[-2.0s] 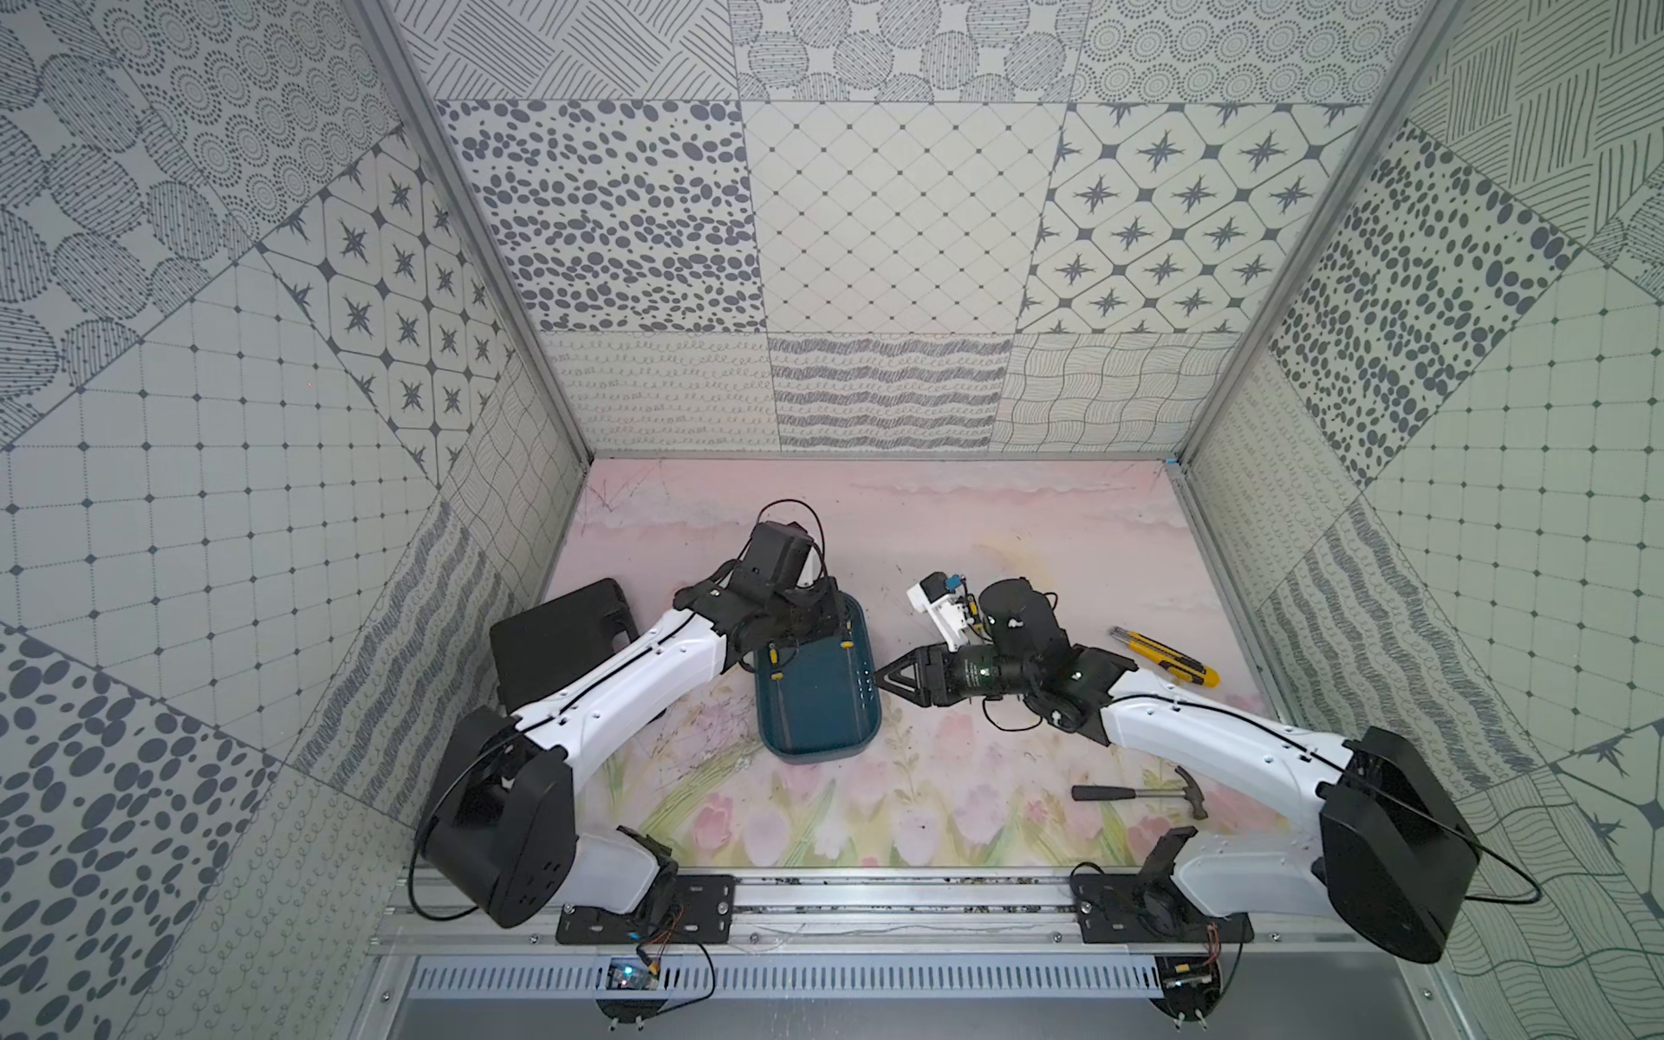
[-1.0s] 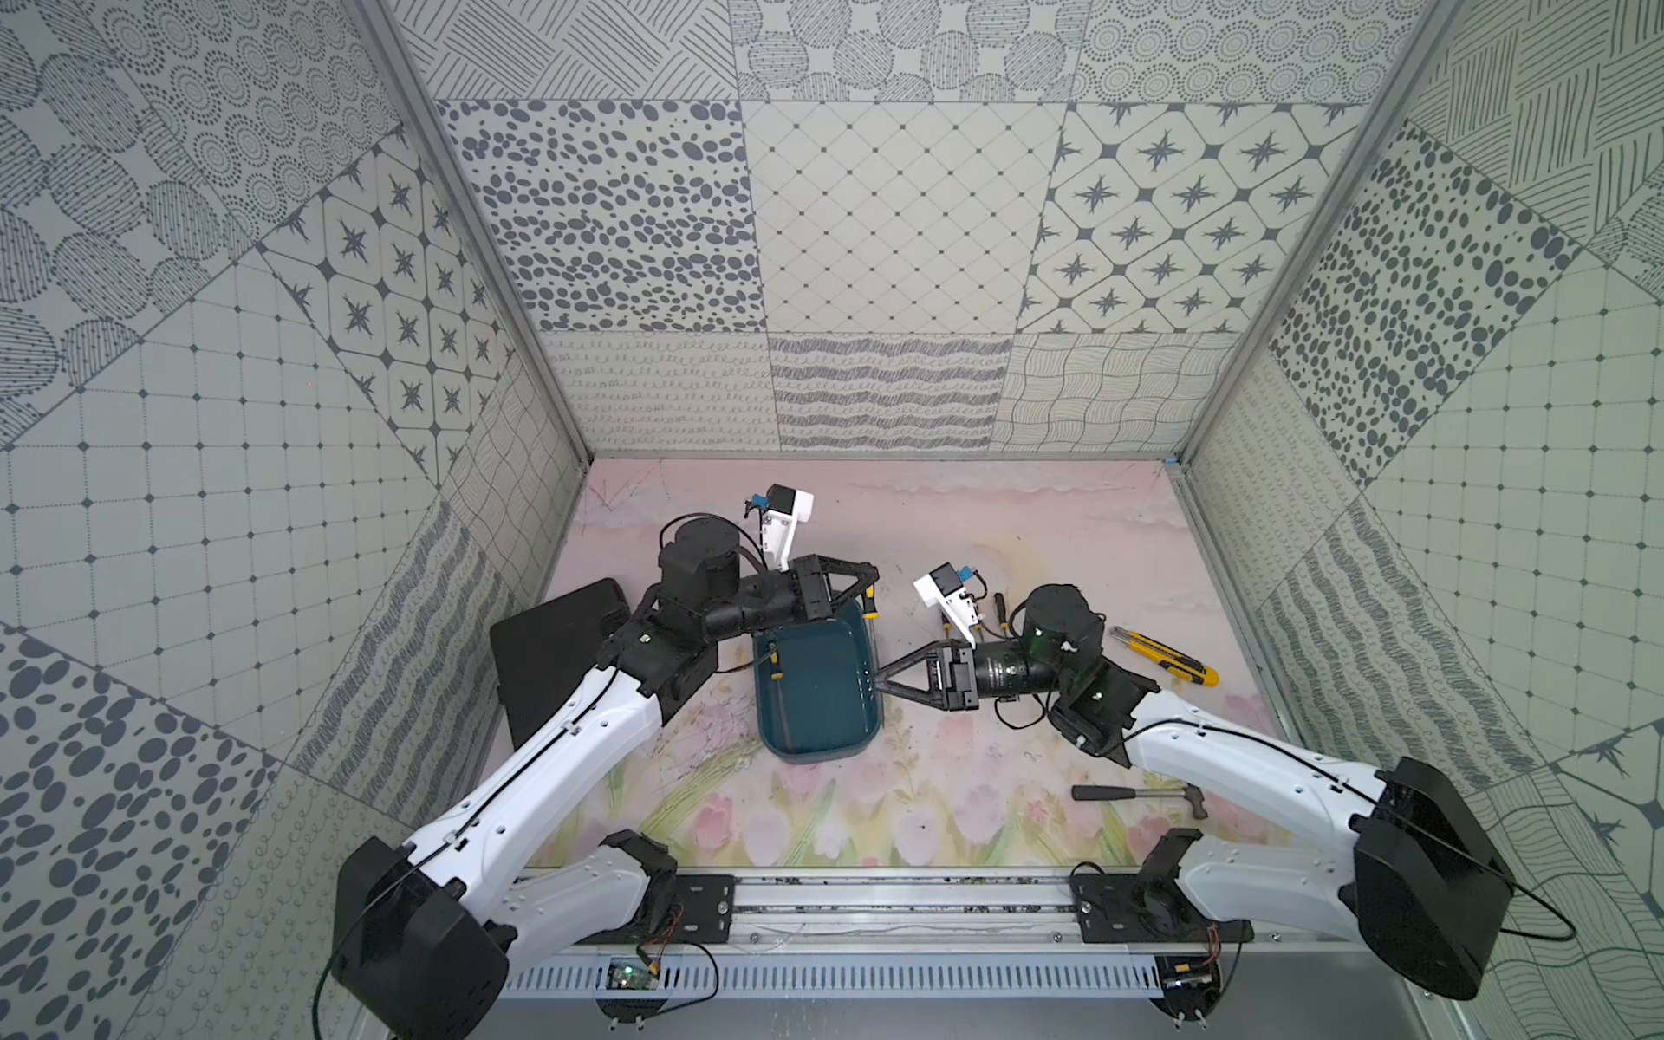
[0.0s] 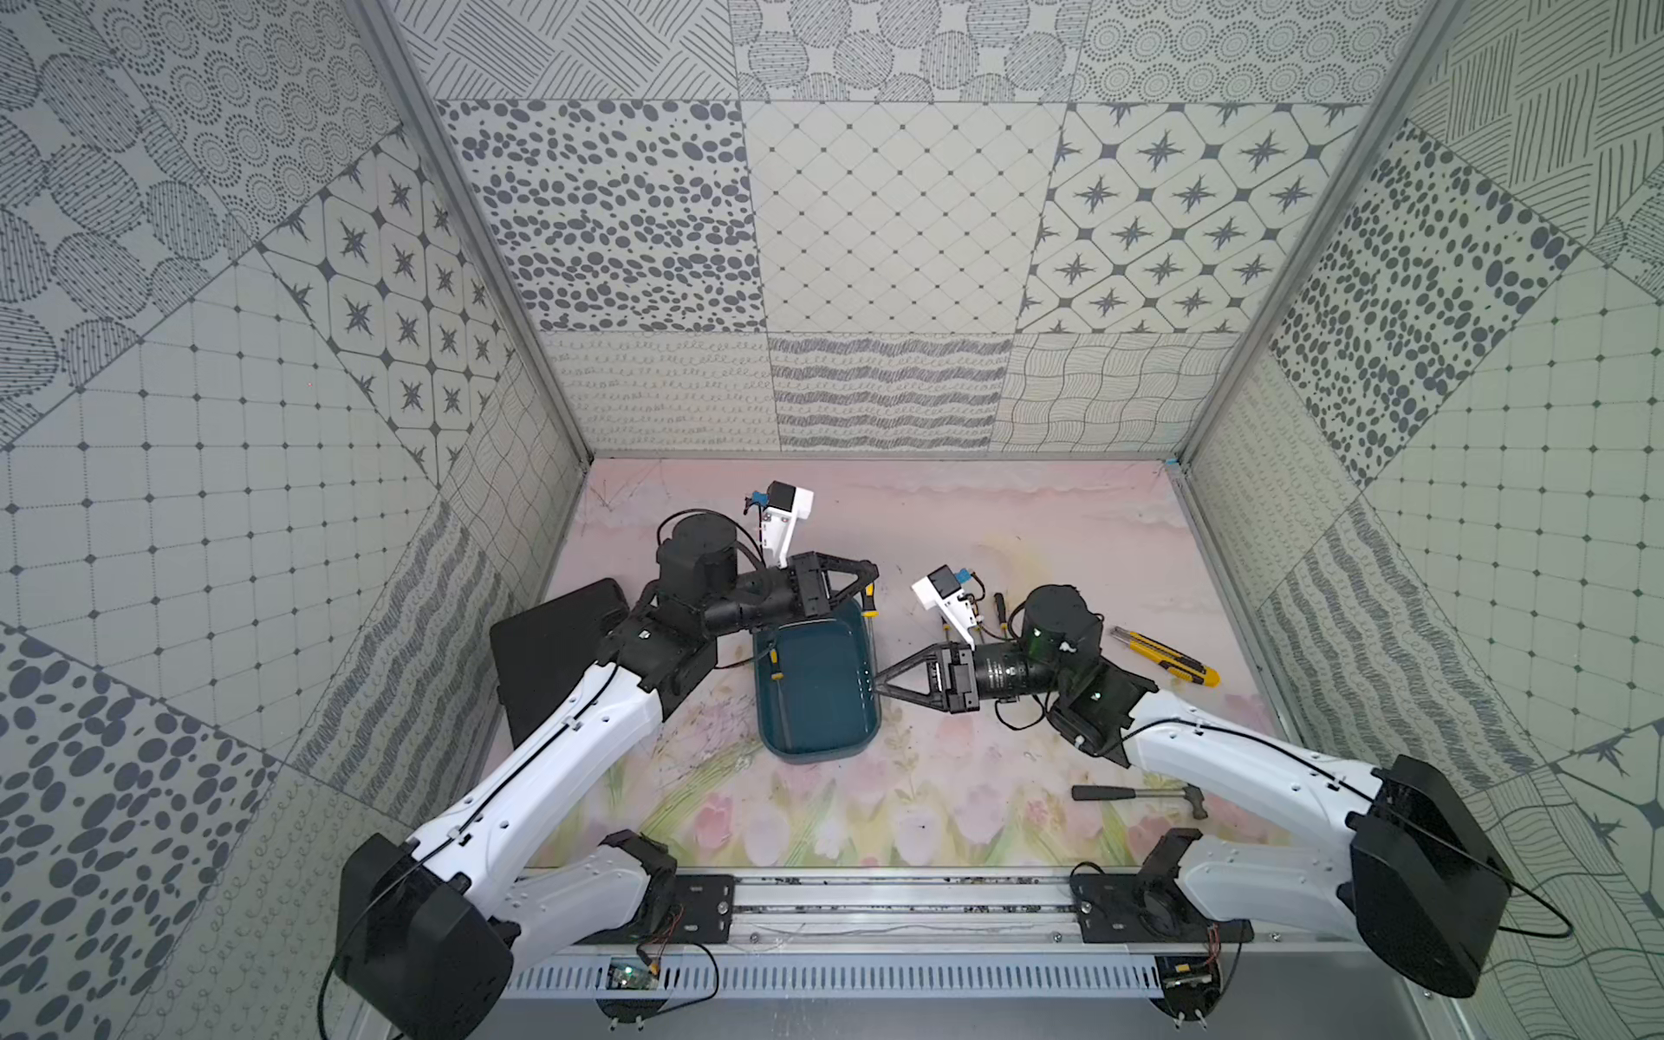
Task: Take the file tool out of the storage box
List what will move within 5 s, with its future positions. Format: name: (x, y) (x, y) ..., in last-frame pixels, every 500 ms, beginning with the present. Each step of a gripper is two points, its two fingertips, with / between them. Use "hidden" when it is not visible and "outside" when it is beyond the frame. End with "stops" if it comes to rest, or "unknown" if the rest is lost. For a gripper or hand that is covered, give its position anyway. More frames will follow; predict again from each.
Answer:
file with black and yellow handle: (871, 640) (869, 638) (882, 631) (904, 620) hidden hidden (931, 645) stops
robot's left gripper: (869, 572)/(874, 571) (868, 570)/(873, 568) (866, 569)/(873, 567) (840, 538)/(877, 530) (804, 591)/(855, 574) (780, 636)/(833, 621) (785, 650)/(832, 638) (784, 660)/(827, 651) (785, 651)/(824, 644) (778, 649)/(810, 643) (765, 659)/(792, 654)
robot's right gripper: (874, 687)/(873, 686) (871, 696)/(871, 695) (866, 697)/(866, 697) (878, 677)/(880, 677) (927, 684)/(930, 684) (933, 685)/(937, 685) (937, 682)/(940, 682) (934, 680)/(939, 679) (931, 671)/(945, 670) (916, 642)/(953, 637) (917, 655)/(958, 648)

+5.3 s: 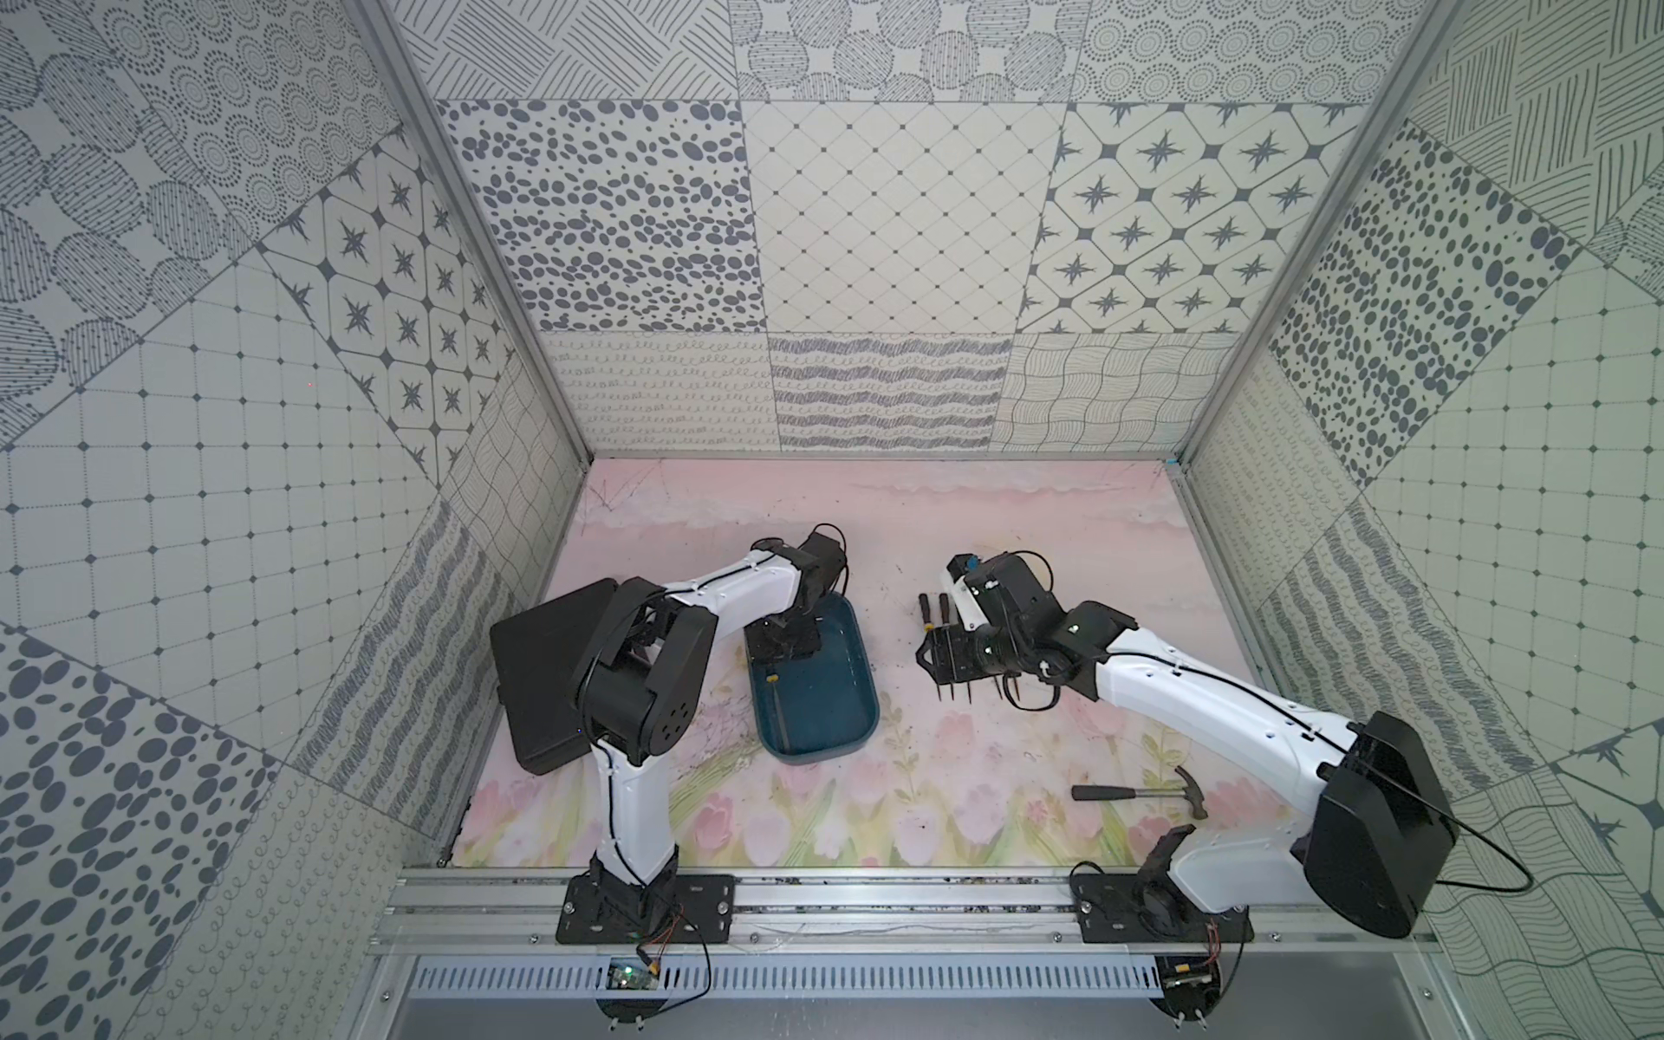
file with black and yellow handle: (775, 702) (802, 686) (830, 671) (858, 655) (862, 651) hidden hidden hidden hidden hidden (910, 647)
robot's left gripper: (764, 663)/(786, 659) (792, 662)/(800, 660) (829, 628)/(836, 624) (847, 608)/(854, 604) (851, 601)/(858, 597) (840, 596)/(870, 577) (807, 593)/(862, 573) (762, 622)/(824, 608) (745, 637)/(809, 624) (736, 639)/(801, 625) (726, 638)/(793, 626)
robot's right gripper: (919, 657)/(960, 650) (915, 661)/(955, 654) (889, 676)/(916, 671) (868, 681)/(884, 679) (871, 684)/(874, 683) (876, 673)/(879, 673) (904, 660)/(907, 660) (906, 677)/(909, 677) (913, 678)/(915, 678) (907, 679)/(923, 678) (900, 630)/(962, 622)

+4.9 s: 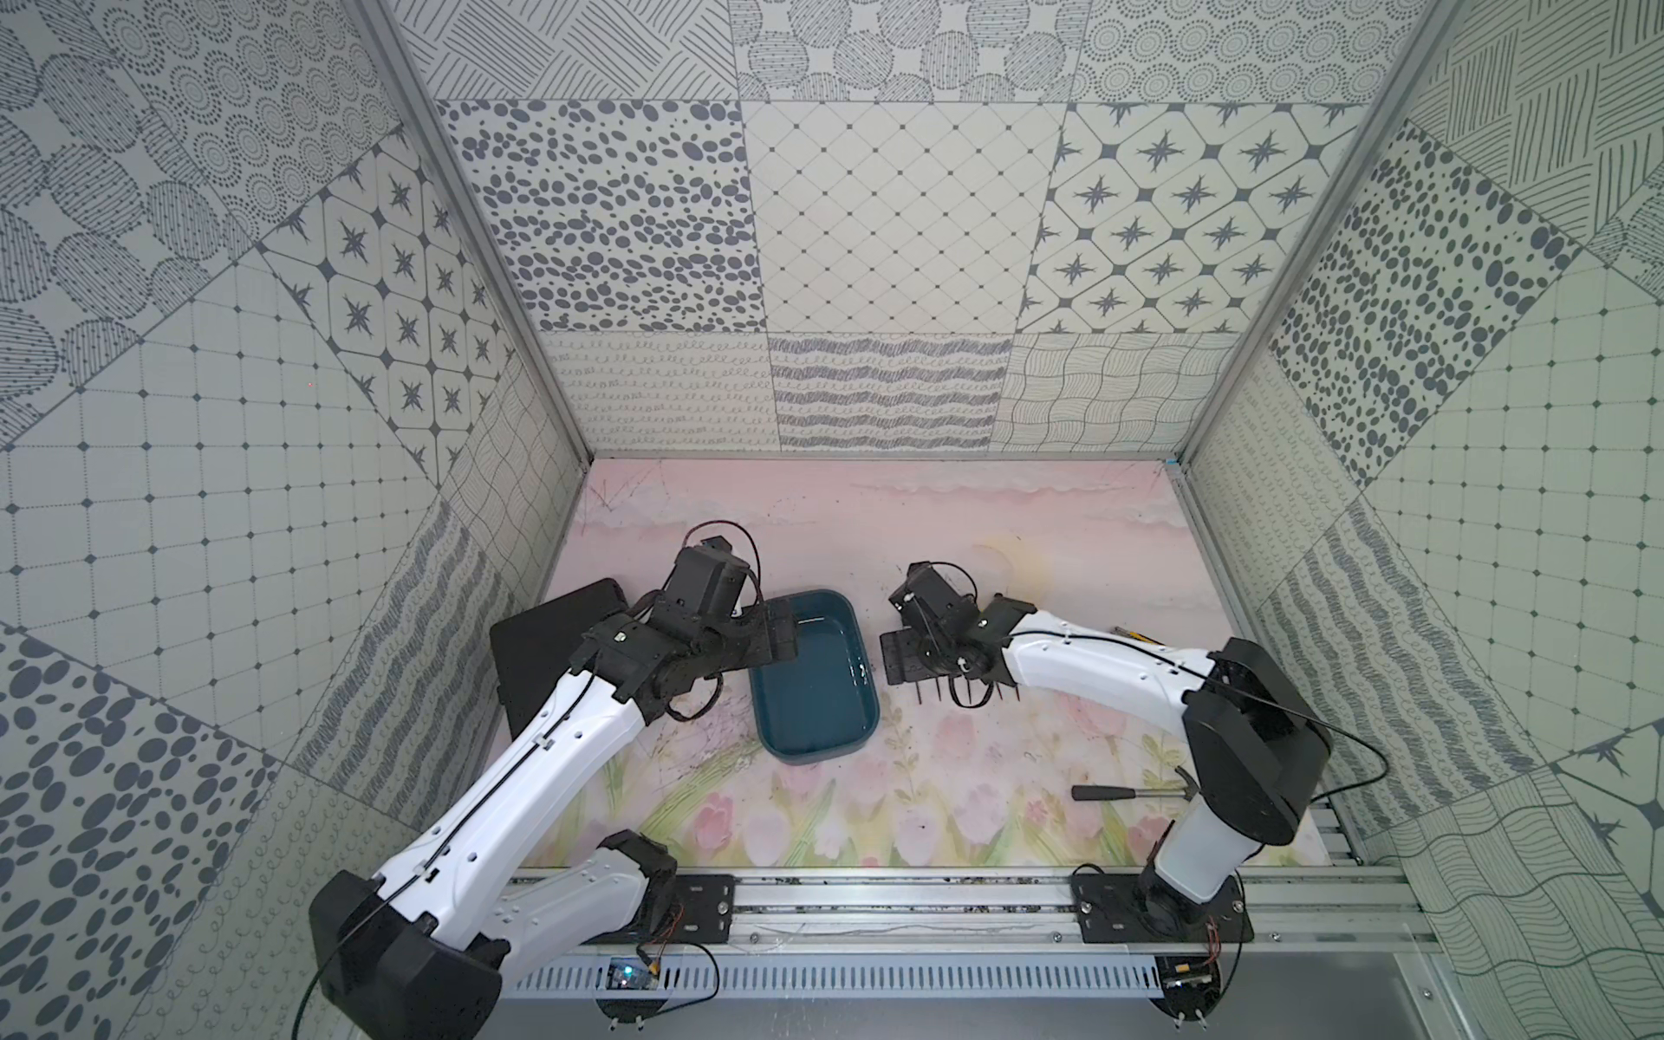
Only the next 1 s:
robot's left gripper: (728, 639)/(795, 625) (708, 632)/(775, 622) (671, 631)/(733, 616)
robot's right gripper: (890, 654)/(948, 644) (1036, 590)/(1096, 599) (1068, 581)/(1128, 587)

